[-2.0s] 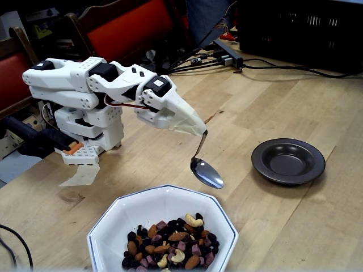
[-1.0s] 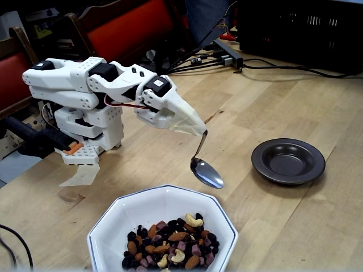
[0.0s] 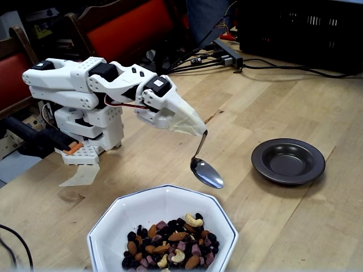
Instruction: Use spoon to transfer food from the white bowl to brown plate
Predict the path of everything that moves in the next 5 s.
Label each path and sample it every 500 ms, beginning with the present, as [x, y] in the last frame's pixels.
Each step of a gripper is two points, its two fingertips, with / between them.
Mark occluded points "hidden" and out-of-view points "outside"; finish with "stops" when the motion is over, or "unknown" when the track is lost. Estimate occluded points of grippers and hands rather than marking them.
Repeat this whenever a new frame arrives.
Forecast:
bent metal spoon: [205, 165] [205, 165] [205, 165] [205, 165] [205, 165] [205, 165] [206, 165] [206, 162] [218, 153] [230, 147] [230, 154]
white taped gripper: [206, 129]/[203, 134] [206, 129]/[203, 134] [206, 129]/[203, 134] [206, 129]/[203, 134] [206, 129]/[203, 134] [206, 129]/[203, 134] [206, 128]/[203, 134] [208, 125]/[205, 131] [217, 113]/[214, 118] [222, 106]/[220, 112] [223, 112]/[220, 118]

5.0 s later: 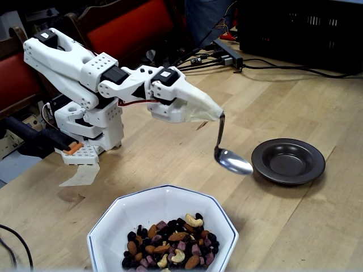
bent metal spoon: [230, 154] [250, 147] [261, 158] [268, 158] [257, 168] [235, 189] [204, 211] [170, 229] [154, 236] [151, 237] [149, 237]
white taped gripper: [223, 112]/[220, 118] [242, 104]/[239, 110] [249, 115]/[247, 121] [251, 115]/[249, 122] [244, 123]/[241, 130] [223, 141]/[220, 147] [193, 158]/[190, 165] [163, 173]/[159, 180] [147, 179]/[144, 186] [144, 181]/[142, 188] [143, 183]/[140, 189]

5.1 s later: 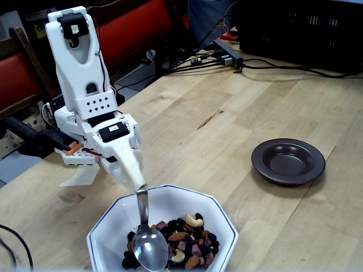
bent metal spoon: [149, 237] [141, 223] [132, 214] [136, 212] [137, 207] [140, 207] [144, 209] [148, 221] [152, 234] [148, 238] [142, 239]
white taped gripper: [142, 184]/[140, 190] [136, 171]/[133, 177] [132, 162]/[129, 168] [143, 162]/[139, 168] [153, 160]/[149, 165] [156, 160]/[151, 165] [157, 161]/[152, 166] [162, 172]/[157, 177] [167, 185]/[162, 190] [166, 192]/[161, 196] [163, 196]/[158, 200]

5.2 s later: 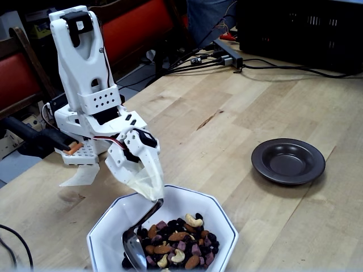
bent metal spoon: [139, 239] [163, 227] [186, 216] [203, 208] [210, 206] [217, 205] [227, 197] [234, 195] [239, 203] [248, 193] [268, 161]
white octagonal bowl: [163, 239] [168, 235] [173, 230] [178, 227] [182, 225] [185, 224] stops
portion of nuts and dried fruit: [170, 244] [184, 234] [197, 224] [208, 217] [216, 215] [224, 214] [235, 206] [242, 205] [246, 214] [255, 203] [276, 170]
white taped gripper: [162, 198]/[157, 202] [180, 185]/[175, 190] [197, 172]/[193, 177] [209, 164]/[205, 170] [211, 163]/[207, 169] [213, 162]/[210, 168] [217, 153]/[214, 159] [223, 150]/[220, 157] [232, 159]/[229, 165] [239, 146]/[236, 153] [256, 115]/[254, 121]

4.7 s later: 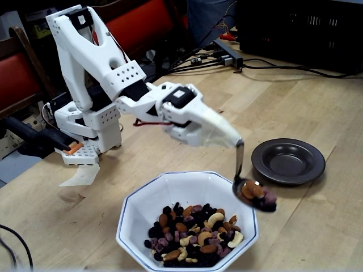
bent metal spoon: [251, 186] [279, 144] [292, 120] [294, 102] [294, 102] [279, 123] [273, 133] stops
portion of nuts and dried fruit: [259, 196] [287, 152] [299, 126] [301, 108] [301, 108] [284, 130] [278, 140] [279, 142] [284, 154] [289, 162] [290, 162]
white taped gripper: [241, 139]/[238, 146] [267, 99]/[264, 105] [277, 78]/[276, 85] [280, 64]/[278, 71] [280, 64]/[278, 71] [270, 86]/[268, 92] [266, 95]/[264, 101] stops

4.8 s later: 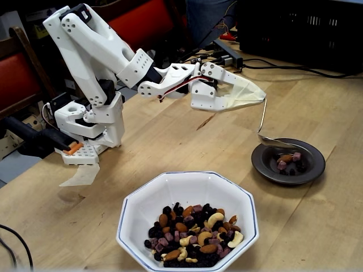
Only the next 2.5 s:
bent metal spoon: [274, 134] [275, 132] [272, 132] [270, 131] [275, 129] [284, 129]
white taped gripper: [266, 95]/[264, 100] [265, 94]/[264, 99] [262, 98]/[261, 103] [263, 97]/[261, 102] [271, 91]/[269, 97] [278, 90]/[277, 95]

